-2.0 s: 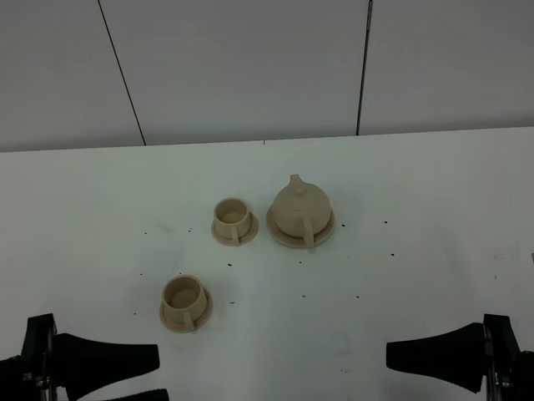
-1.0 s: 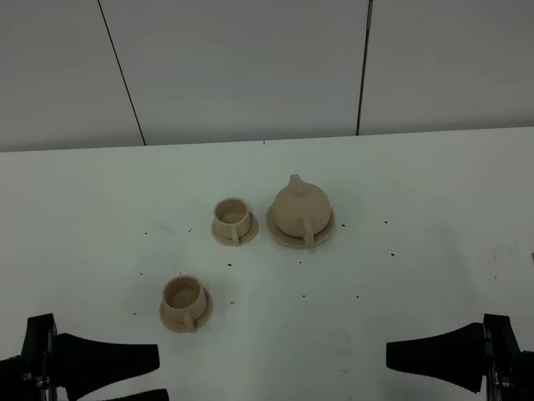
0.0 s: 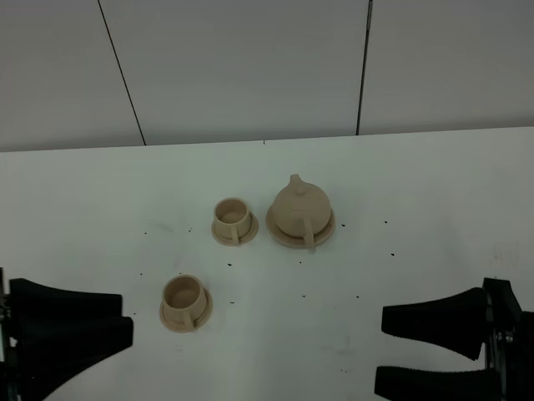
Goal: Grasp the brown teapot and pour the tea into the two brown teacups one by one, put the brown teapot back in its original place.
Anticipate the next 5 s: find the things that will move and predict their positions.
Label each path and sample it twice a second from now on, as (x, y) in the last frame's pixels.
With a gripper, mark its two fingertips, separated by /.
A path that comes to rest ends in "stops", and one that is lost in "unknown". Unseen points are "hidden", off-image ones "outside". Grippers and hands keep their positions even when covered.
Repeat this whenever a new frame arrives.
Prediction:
left gripper: (121, 306)/(132, 332) (2, 344)/(10, 356) outside outside outside outside outside outside outside outside outside
right gripper: (383, 320)/(376, 381) (384, 299)/(375, 351) (384, 299)/(375, 351) (384, 299)/(375, 348) (384, 299)/(375, 348) (384, 299)/(375, 348) (385, 297)/(375, 343) (395, 276)/(380, 313) (403, 238)/(379, 255) (381, 217)/(355, 217) (372, 196)/(350, 200)

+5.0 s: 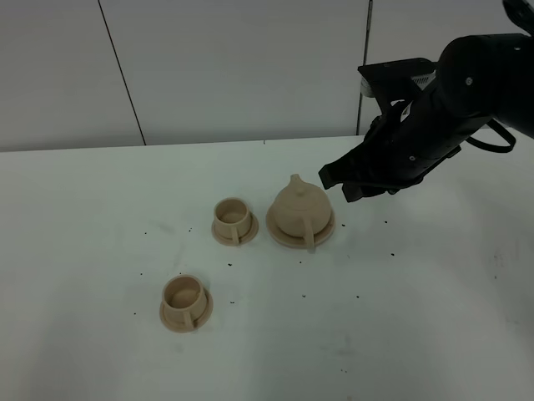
right gripper: (371, 194)/(350, 199) (354, 209)/(333, 213) (328, 216)/(304, 221) (338, 216)/(313, 221) (316, 201)/(291, 204) (327, 216)/(302, 221) (325, 219)/(301, 223) (323, 220)/(299, 224) (322, 222)/(299, 227) (322, 224)/(298, 229) (321, 225)/(297, 231)

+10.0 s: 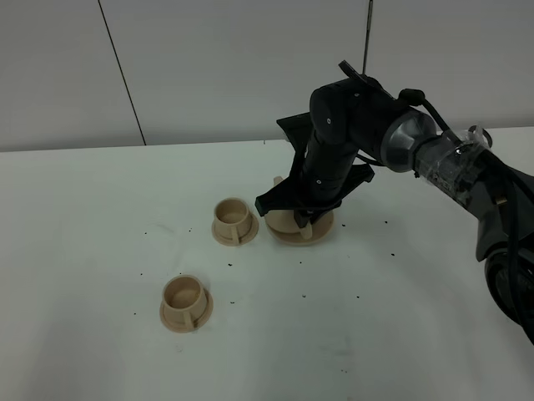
right gripper: (312, 222)/(301, 226) (313, 224)/(302, 228) (313, 225)/(302, 229) (317, 231)/(301, 235) (320, 232)/(300, 239) (324, 235)/(299, 243) (321, 208)/(295, 217) (320, 209)/(297, 217) (320, 210)/(299, 216) (323, 208)/(304, 216) (323, 212)/(304, 220)

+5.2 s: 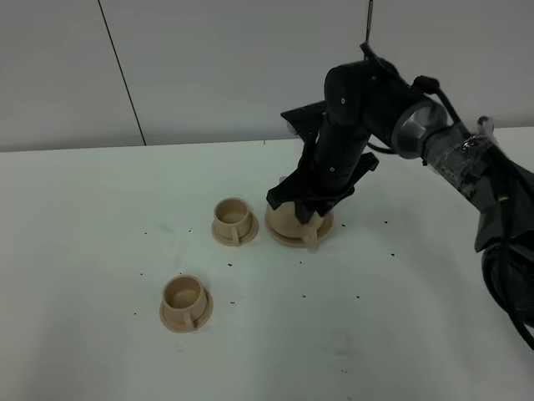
right gripper: (322, 215)/(304, 222) (321, 221)/(302, 228) (321, 221)/(303, 229) (321, 221)/(305, 229) (322, 221)/(304, 229) (322, 221)/(304, 229) (324, 222)/(306, 229) (325, 225)/(307, 232) (325, 226)/(307, 232) stops

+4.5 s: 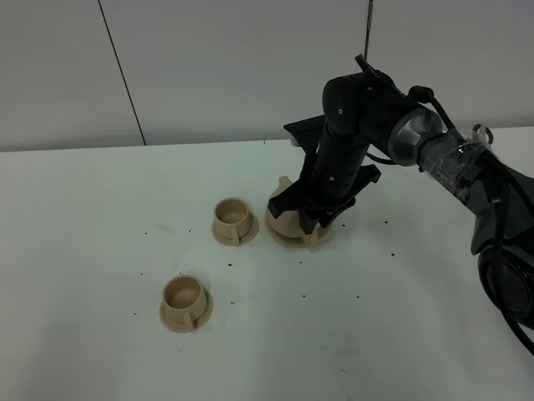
brown teapot: (296, 211) (296, 211) (295, 211) (296, 210) (296, 210) (303, 204) (294, 193) (281, 187) (261, 199) (252, 205) (255, 205)
right gripper: (323, 226)/(308, 232) (321, 227)/(309, 232) (320, 228)/(309, 232) (320, 228)/(310, 232) (320, 228)/(310, 232) (327, 218)/(317, 223) (322, 207)/(313, 212) (314, 199)/(308, 206) (297, 204)/(305, 217) (291, 205)/(306, 222) (295, 204)/(312, 221)

